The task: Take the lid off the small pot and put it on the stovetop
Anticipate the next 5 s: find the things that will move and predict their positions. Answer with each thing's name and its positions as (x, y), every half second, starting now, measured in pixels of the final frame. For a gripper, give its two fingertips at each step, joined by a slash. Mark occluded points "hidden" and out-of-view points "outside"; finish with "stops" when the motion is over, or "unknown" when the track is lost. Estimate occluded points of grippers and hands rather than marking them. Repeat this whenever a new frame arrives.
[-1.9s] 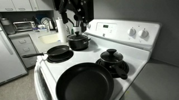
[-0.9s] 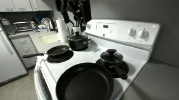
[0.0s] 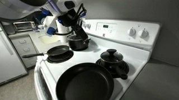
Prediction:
black two-finger robot gripper: (79, 37)/(88, 43) (81, 37)/(88, 41) (89, 30)/(96, 32) (93, 36)/(99, 36) (97, 40)/(102, 40) (101, 43)/(105, 45) (105, 47)/(107, 50) (109, 48)/(112, 53) (109, 49)/(111, 55) (110, 51)/(113, 56) (110, 52)/(112, 57)

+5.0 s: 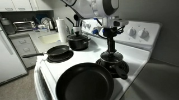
small glass lid with black knob: (112, 56) (112, 56) (112, 55) (112, 55) (114, 55) (113, 55) (112, 52) (110, 47) (102, 50) (92, 54) (84, 57)
black two-finger robot gripper: (110, 52)/(112, 57) (112, 51)/(114, 56) (113, 51)/(114, 55) (114, 51)/(115, 54) (115, 51)/(116, 54) (115, 51)/(116, 54) (113, 48)/(114, 50) (110, 43)/(111, 45) (102, 46)/(103, 48) (93, 50)/(94, 52) (84, 52)/(85, 55)

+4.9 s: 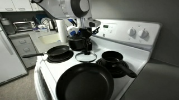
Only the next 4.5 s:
small glass lid with black knob: (86, 57) (77, 58) (69, 59) (68, 59) (71, 60) (74, 62) (75, 64) stops
black two-finger robot gripper: (86, 52)/(88, 55) (79, 53)/(80, 55) (71, 53)/(72, 56) (70, 54)/(70, 56) (72, 56)/(73, 59) (74, 58)/(75, 61) (75, 59)/(77, 63) (76, 56)/(79, 60) (79, 44)/(84, 49) (81, 37)/(88, 41)

